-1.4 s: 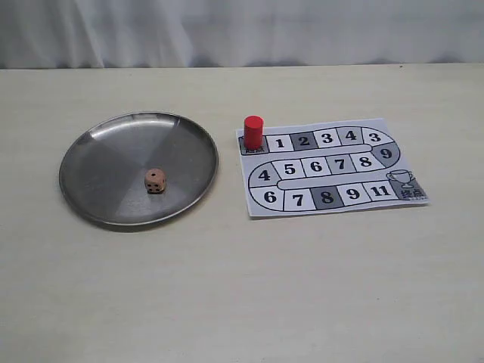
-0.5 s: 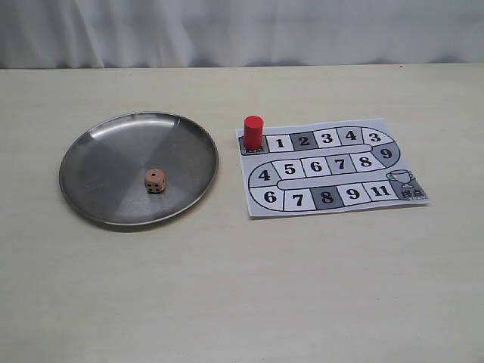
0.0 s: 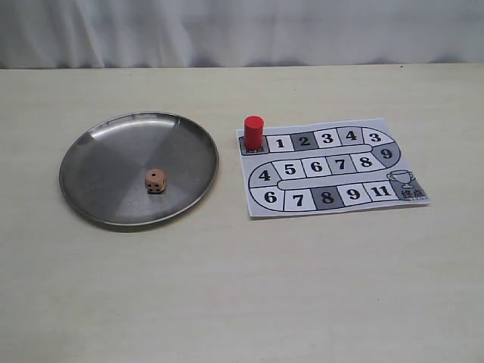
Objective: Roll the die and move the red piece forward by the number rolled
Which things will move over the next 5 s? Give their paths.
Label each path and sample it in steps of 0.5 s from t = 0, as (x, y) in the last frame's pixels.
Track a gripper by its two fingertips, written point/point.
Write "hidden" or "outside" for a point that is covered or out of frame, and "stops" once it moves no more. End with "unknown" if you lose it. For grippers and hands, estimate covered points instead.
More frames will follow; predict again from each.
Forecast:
wooden die: (155, 181) hidden hidden hidden hidden hidden (293, 151) (317, 191) stops
robot's right gripper: outside (357, 174)/(360, 174) (175, 164)/(208, 153) (136, 190)/(175, 169) (144, 188)/(166, 173) (215, 88)/(240, 76) (275, 155)/(297, 145) (265, 135)/(313, 114) (315, 98)/(318, 97) (327, 215)/(330, 213) (323, 212)/(326, 211)

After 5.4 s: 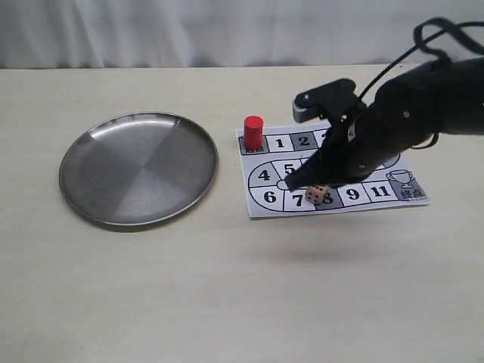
red cylindrical game piece: (253, 132) (253, 132) (254, 132) (255, 132) (261, 92) (269, 83) (277, 115) (286, 134) (297, 133) (324, 101) (332, 108)
robot's right gripper: (320, 183)/(323, 182) (253, 110)/(292, 98) (232, 122)/(270, 110) (242, 132)/(262, 126) (245, 120)/(265, 114) (272, 65)/(295, 58) (269, 137)/(288, 131) (272, 93)/(294, 87) (290, 122)/(310, 116) (301, 102)/(322, 97) (315, 131)/(335, 126)

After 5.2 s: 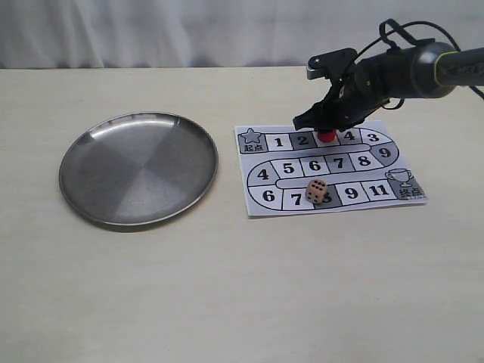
red cylindrical game piece: (328, 127) (340, 104) (352, 130) (350, 127) (366, 90) (371, 123) (372, 130) (377, 134) (383, 139) (389, 144) (392, 144)
robot's right gripper: (315, 131)/(335, 126) (326, 102)/(348, 96) (338, 131)/(359, 126) (336, 132)/(356, 127) (352, 90)/(375, 86) (359, 132)/(380, 130) (358, 132)/(379, 129) (373, 96)/(397, 93) (379, 149)/(401, 147) (371, 155)/(409, 153) (414, 77)/(421, 77)

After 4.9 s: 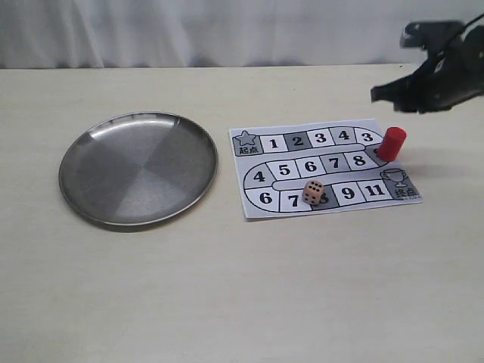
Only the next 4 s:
robot's right gripper: (394, 110)/(415, 109) (479, 3)/(482, 3) outside outside outside outside stops

